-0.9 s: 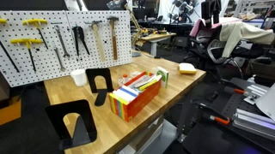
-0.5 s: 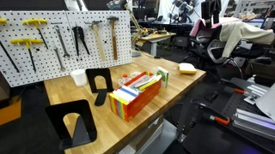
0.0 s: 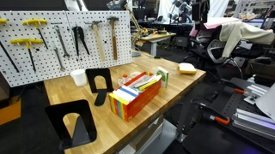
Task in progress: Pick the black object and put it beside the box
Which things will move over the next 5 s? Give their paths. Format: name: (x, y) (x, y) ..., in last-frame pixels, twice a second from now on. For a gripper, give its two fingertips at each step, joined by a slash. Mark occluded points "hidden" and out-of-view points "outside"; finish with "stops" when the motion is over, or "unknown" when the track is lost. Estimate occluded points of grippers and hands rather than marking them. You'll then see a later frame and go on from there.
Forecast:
black two-finger robot gripper: (197, 29)/(205, 23) (173, 28)/(178, 23) (163, 31)/(167, 26) (153, 35)/(156, 30) (134, 46)/(138, 39) (116, 57)/(121, 48) (91, 76)/(99, 60) (67, 110)/(73, 91) (67, 121)/(72, 104) (69, 129)/(71, 115) (71, 121)/(71, 118)

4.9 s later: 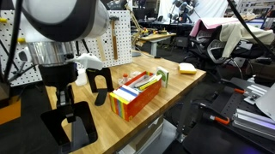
black metal bookend: (71, 127) (72, 125) (76, 119) (80, 112) (84, 111) (78, 118) (81, 112) (89, 107) (95, 103) (97, 104) (98, 105)
black two-finger robot gripper: (71, 122)/(71, 118) (72, 118)/(72, 116) (76, 112)/(76, 109) (80, 105)/(80, 102) (83, 104)/(83, 101) (78, 110)/(78, 108) (81, 104)/(81, 102) (88, 100)/(88, 97) (95, 97)/(94, 94) (97, 99)/(96, 95) (98, 101)/(98, 95)

